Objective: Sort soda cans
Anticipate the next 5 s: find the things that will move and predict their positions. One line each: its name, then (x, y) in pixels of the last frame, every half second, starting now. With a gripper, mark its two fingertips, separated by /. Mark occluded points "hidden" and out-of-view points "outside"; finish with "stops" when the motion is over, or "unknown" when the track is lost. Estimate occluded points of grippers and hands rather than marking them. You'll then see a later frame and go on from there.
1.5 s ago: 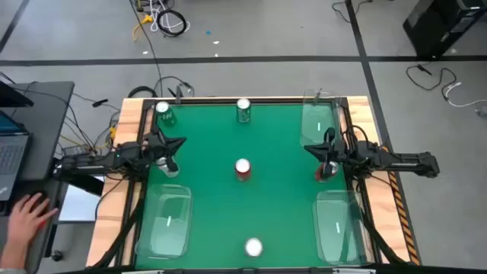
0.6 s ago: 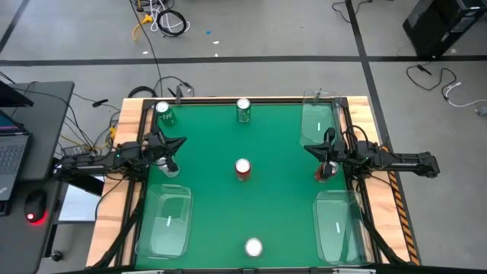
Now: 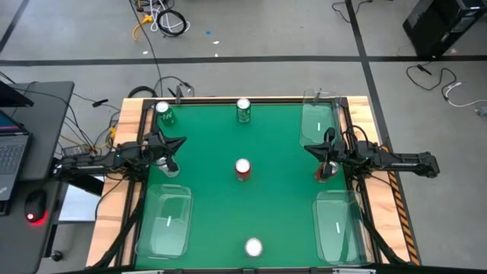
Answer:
robot's left gripper: (187, 139)/(187, 139) (187, 138)/(187, 138) (185, 136)/(186, 136) (189, 142)/(190, 143) (192, 145)/(192, 145) (193, 146)/(193, 147) (193, 147)/(193, 148) (194, 148)/(195, 151) stops
robot's right gripper: (304, 147)/(304, 147) (304, 147)/(304, 147) (310, 141)/(310, 141) (305, 132)/(305, 132) (273, 106)/(275, 103) (248, 101)/(251, 96) (240, 107)/(245, 97) (241, 107)/(249, 95) (239, 110)/(246, 98) stops

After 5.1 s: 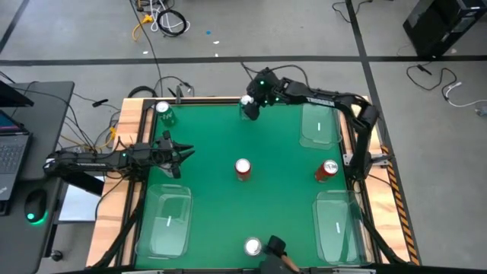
green soda can: (247, 108) (273, 104) (300, 100) (310, 101) stops
robot's left gripper: (194, 147)/(195, 152) (194, 147)/(195, 152) (194, 147)/(195, 152) (194, 147)/(195, 152) (194, 147)/(195, 152) (194, 146)/(195, 150) (187, 132)/(189, 137) (182, 113)/(188, 121) (171, 105)/(180, 111) (167, 103)/(175, 109) (157, 102)/(167, 108)
robot's right gripper: (242, 106)/(249, 96) (269, 91)/(279, 82) (304, 93)/(318, 87) (305, 96)/(319, 92) (303, 100)/(317, 97) (303, 101)/(318, 97) (308, 93)/(323, 89) (308, 92)/(323, 85) (301, 99)/(314, 89) (297, 104)/(310, 93) (295, 107)/(307, 95)

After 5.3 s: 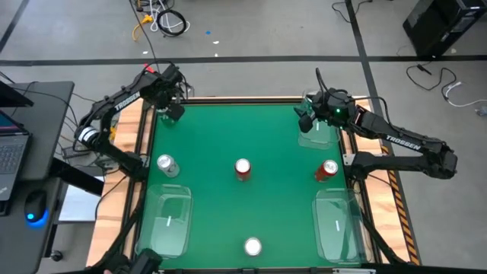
robot's right gripper: (294, 108)/(306, 96) (294, 109)/(306, 97) (295, 110)/(307, 98) (294, 113)/(305, 101) (294, 115)/(305, 102) stops

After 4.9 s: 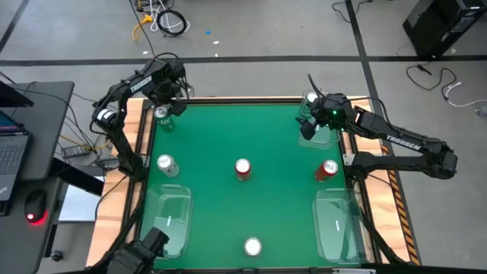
robot's left gripper: (159, 108)/(170, 115) (162, 108)/(172, 116) (175, 108)/(185, 117) (157, 103)/(170, 110) (161, 115)/(173, 121) (158, 111)/(170, 117) (160, 111)/(172, 117) (160, 115)/(172, 122) (162, 111)/(173, 118) stops

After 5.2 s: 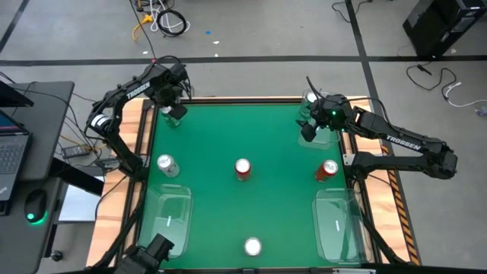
green soda can: (170, 116) (172, 115) (178, 111) (190, 104) (226, 111) (255, 129) (262, 143) (263, 147) stops
robot's left gripper: (162, 109)/(173, 117) (164, 108)/(176, 117) (166, 106)/(176, 115) (183, 96)/(193, 106) (222, 103)/(229, 115) (252, 118)/(255, 132) (260, 135)/(260, 150) (262, 137)/(261, 152) (262, 135)/(261, 152) (257, 136)/(256, 152) (247, 131)/(247, 144)

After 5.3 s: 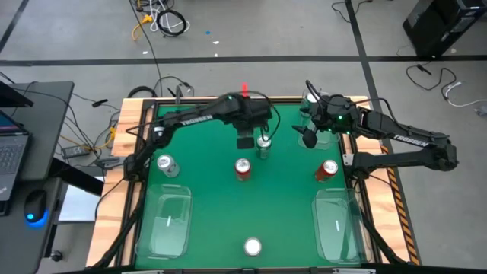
green soda can: (263, 147) (263, 147) (263, 147) (263, 147) (263, 147) (264, 146) (267, 139) (305, 122) (316, 122) (312, 120) (310, 119)
robot's left gripper: (248, 123)/(248, 128) (264, 95)/(264, 95) (277, 84)/(277, 84) (274, 77)/(274, 77) (273, 73)/(273, 73) (271, 70)/(271, 70) stops
robot's right gripper: (292, 126)/(300, 111) (282, 138)/(286, 125) (276, 150)/(280, 138) (267, 152)/(275, 138) (259, 149)/(269, 135) (255, 145)/(263, 134) (258, 137)/(266, 126) (295, 118)/(307, 110) (308, 114)/(321, 111) (306, 114)/(319, 112) (303, 112)/(315, 110)

